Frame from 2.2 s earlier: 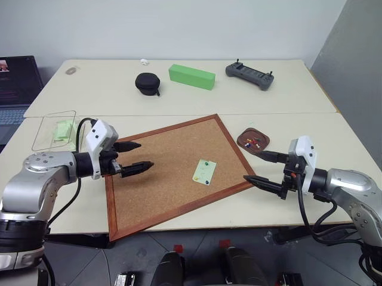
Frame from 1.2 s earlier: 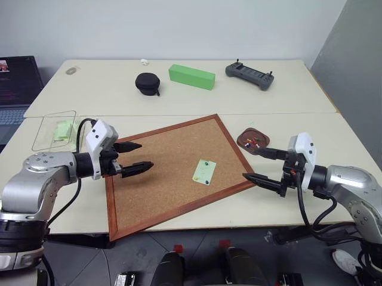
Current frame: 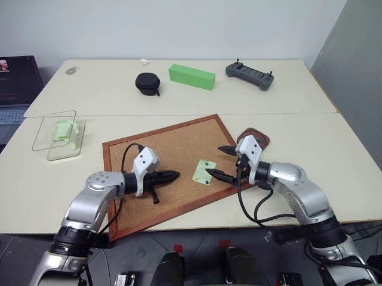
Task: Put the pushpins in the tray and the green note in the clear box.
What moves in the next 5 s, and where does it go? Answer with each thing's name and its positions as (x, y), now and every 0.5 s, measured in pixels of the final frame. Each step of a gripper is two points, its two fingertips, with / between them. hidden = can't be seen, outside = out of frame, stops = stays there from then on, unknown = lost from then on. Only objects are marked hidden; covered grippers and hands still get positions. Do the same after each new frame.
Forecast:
right gripper: (217, 148)/(205, 169) (209, 153)/(201, 168) (205, 157)/(200, 166) (204, 161)/(203, 163) (204, 161)/(202, 164) (204, 159)/(202, 162) (206, 158)/(204, 161) (207, 157)/(206, 159) (204, 153)/(203, 156) (205, 155)/(203, 159) (207, 157)/(204, 163)

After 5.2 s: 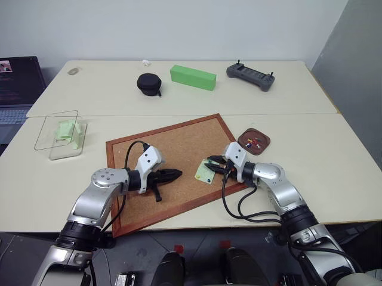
green pushpin: (209, 161) (209, 160) (209, 160) (208, 157) (209, 157) (259, 132) (255, 134) (250, 135) hidden (247, 135) (247, 135)
right gripper: (207, 157)/(204, 164) (209, 155)/(206, 161) (207, 157)/(205, 161) (205, 155)/(204, 157) (207, 154)/(207, 157) (258, 129)/(257, 131) (255, 131)/(252, 133) (251, 132)/(248, 135) (242, 133)/(238, 140) (226, 151)/(222, 159) (216, 162)/(213, 170)

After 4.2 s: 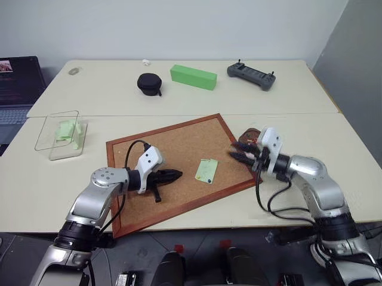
blue pushpin: (209, 181) (208, 181) (208, 181) (207, 181) (207, 176) (206, 172) (229, 153) (257, 132) (254, 135) (253, 137) hidden
right gripper: (232, 144)/(227, 153) (222, 155)/(218, 163) (212, 167)/(210, 174) (204, 178)/(202, 182) (203, 173)/(202, 177) (203, 169)/(202, 172) (227, 150)/(226, 152) (256, 128)/(254, 131) (255, 130)/(252, 133) (255, 130)/(247, 136) (231, 141)/(226, 150)

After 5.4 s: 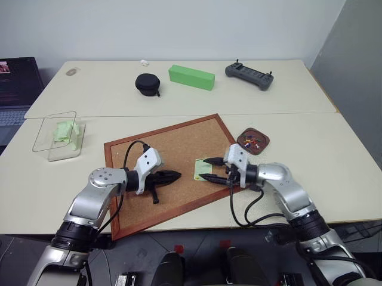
green paper note: (204, 169) (204, 169) (204, 169) (206, 166) (209, 160) (213, 152) (213, 138) (192, 164) (202, 160) (207, 148) (203, 141)
yellow pushpin: (198, 176) (198, 176) (197, 176) (199, 172) (203, 164) (207, 156) (207, 149) (201, 157) (202, 151) (205, 135) (203, 126)
left gripper: (181, 173)/(181, 175) (181, 174)/(181, 176) (181, 174)/(181, 176) (181, 172)/(181, 174) (181, 168)/(182, 172) (182, 154)/(185, 159) (195, 140)/(193, 144) (204, 135)/(199, 143) (189, 130)/(186, 134) (187, 130)/(196, 139) (195, 127)/(207, 140)
right gripper: (203, 160)/(198, 175) (195, 167)/(191, 181) (193, 173)/(192, 178) (194, 170)/(193, 173) (198, 162)/(197, 165) (202, 154)/(202, 157) (201, 147)/(202, 150) (196, 155)/(197, 159) (196, 148)/(197, 151) (201, 132)/(200, 135) (200, 123)/(199, 126)

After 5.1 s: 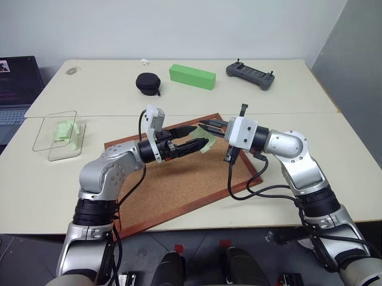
green paper note: (202, 139) (201, 139) (201, 139) (197, 136) (211, 153) (209, 158) (207, 157) (207, 156) (206, 155) (206, 153) (162, 133)
yellow pushpin: (203, 125) (201, 123) (200, 123) (204, 125) (268, 126) (259, 136) (253, 136) (252, 138) (252, 138) (252, 138) hidden
left gripper: (197, 127)/(209, 140) (192, 130)/(207, 138) (202, 133)/(207, 135) (200, 133)/(203, 134) (215, 150)/(217, 151) (214, 155)/(215, 157) (211, 155)/(212, 156) (211, 154)/(212, 155) (210, 152)/(212, 153) (209, 151)/(211, 151) (165, 130)/(167, 131)
right gripper: (199, 121)/(198, 125) (197, 120)/(196, 124) (196, 120)/(195, 124) (200, 122)/(199, 125) (267, 122)/(265, 125) (258, 133)/(256, 135) (252, 133)/(250, 135) (261, 128)/(249, 135) (259, 127)/(248, 135) (258, 123)/(251, 131) (243, 122)/(232, 139)

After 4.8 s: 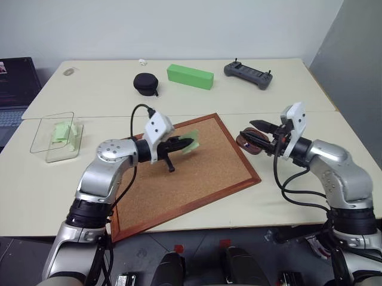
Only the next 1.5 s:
green paper note: (189, 142) (122, 120) (62, 110) (60, 128)
left gripper: (193, 139)/(194, 141) (124, 117)/(126, 118) (62, 108)/(65, 109) (46, 121)/(55, 117)
right gripper: (249, 122)/(239, 132) (232, 123)/(220, 149) (220, 117)/(209, 148) (218, 114)/(206, 144)

